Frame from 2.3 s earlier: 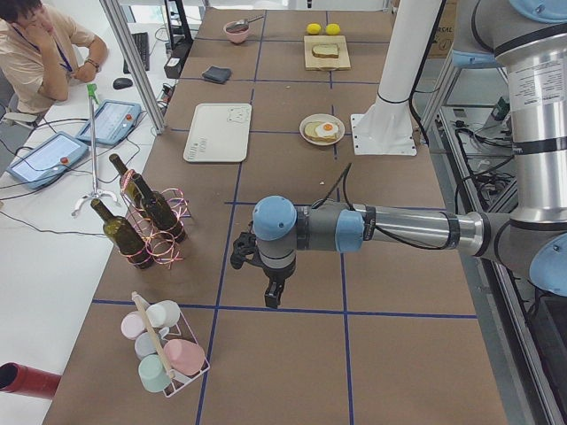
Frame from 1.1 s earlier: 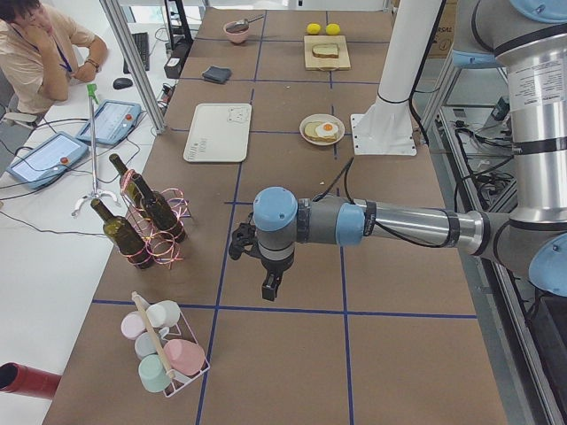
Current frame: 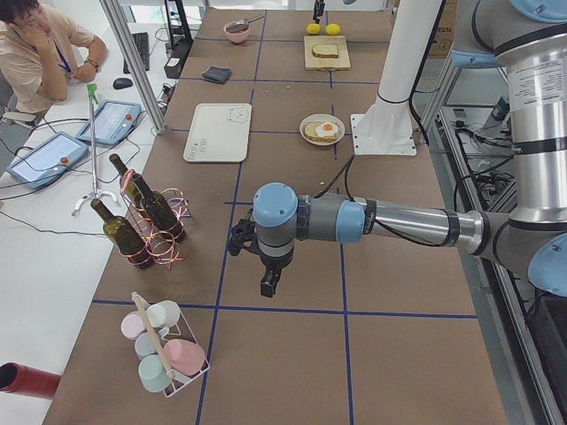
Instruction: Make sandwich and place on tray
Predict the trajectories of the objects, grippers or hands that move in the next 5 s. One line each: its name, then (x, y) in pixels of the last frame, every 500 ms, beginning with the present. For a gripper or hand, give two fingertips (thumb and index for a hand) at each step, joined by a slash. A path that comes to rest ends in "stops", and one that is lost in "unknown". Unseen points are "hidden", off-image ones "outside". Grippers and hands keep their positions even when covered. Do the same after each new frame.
top bread slice: (325, 50) (325, 50) (325, 50) (325, 50) (326, 51) (327, 53) (323, 60) (316, 72) (320, 101) (322, 121) (322, 126)
robot's left gripper: (271, 292)/(283, 262) (272, 293)/(283, 263) (272, 293)/(283, 263) (272, 293)/(283, 263) (272, 293)/(283, 263) (272, 294)/(283, 264) (274, 296)/(285, 266) (276, 299)/(287, 268) stops
robot's right gripper: (317, 27)/(315, 23) (321, 37)/(319, 34) (323, 47)/(321, 43) (325, 50)/(323, 47) (325, 50)/(324, 49) (325, 50)/(325, 49) (323, 51)/(322, 51) (315, 68)/(315, 68) (318, 99)/(318, 99) (322, 116)/(322, 116) (321, 117)/(321, 117)

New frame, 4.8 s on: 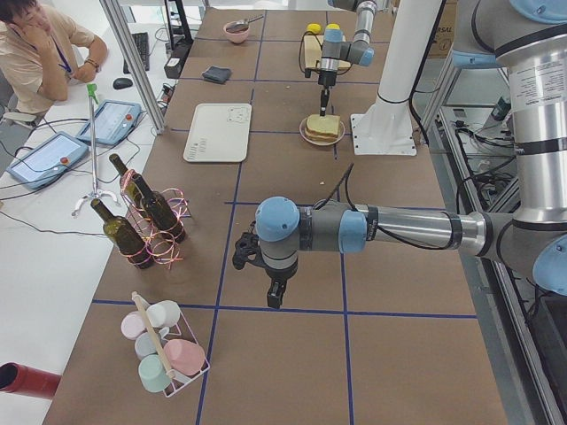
robot's left gripper: (278, 302)/(288, 271) (278, 301)/(287, 271) (259, 279)/(273, 251) (212, 229)/(234, 207) (222, 189)/(245, 170) (254, 173)/(269, 152) (284, 163)/(292, 141) (308, 157)/(309, 138) (318, 152)/(318, 139) (320, 151)/(319, 140) (323, 150)/(323, 141)
robot's right gripper: (322, 118)/(322, 117) (314, 109)/(315, 107) (294, 82)/(296, 77) (278, 51)/(278, 44) (286, 22)/(283, 15) (304, 1)/outside (313, 2)/outside stops

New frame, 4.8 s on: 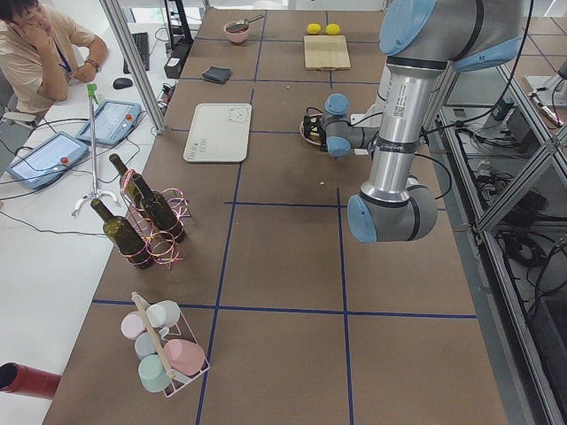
top bread slice: (321, 127) (308, 121) (296, 115) (284, 109) (256, 114) (225, 121) (214, 123) stops
round white plate: (322, 129) (309, 123) (297, 117) (285, 111) (258, 116) (228, 122) (218, 125) stops
bottom bread slice: (321, 132) (308, 126) (296, 119) (284, 113) (256, 118) (226, 124) (215, 127) stops
robot's left gripper: (322, 150)/(322, 140) (323, 148)/(323, 144) (323, 140)/(323, 139) (294, 127)/(294, 126) (242, 125)/(242, 124) (219, 134)/(219, 133) (212, 139)/(214, 131) (207, 151)/(214, 134) (213, 186)/(228, 169) (231, 270)/(249, 246) (271, 318)/(282, 287)

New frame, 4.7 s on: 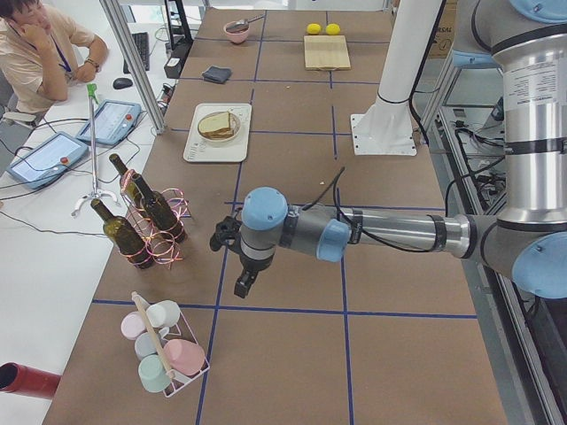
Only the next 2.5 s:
hand on the left: (20, 30)/(14, 22) (22, 29)/(18, 20) (24, 28)/(22, 18) (26, 28)/(26, 16) (58, 67)/(61, 49) (88, 103)/(92, 79)
robot's left gripper: (246, 294)/(261, 266) (278, 322)/(287, 290) (284, 322)/(291, 289) stops

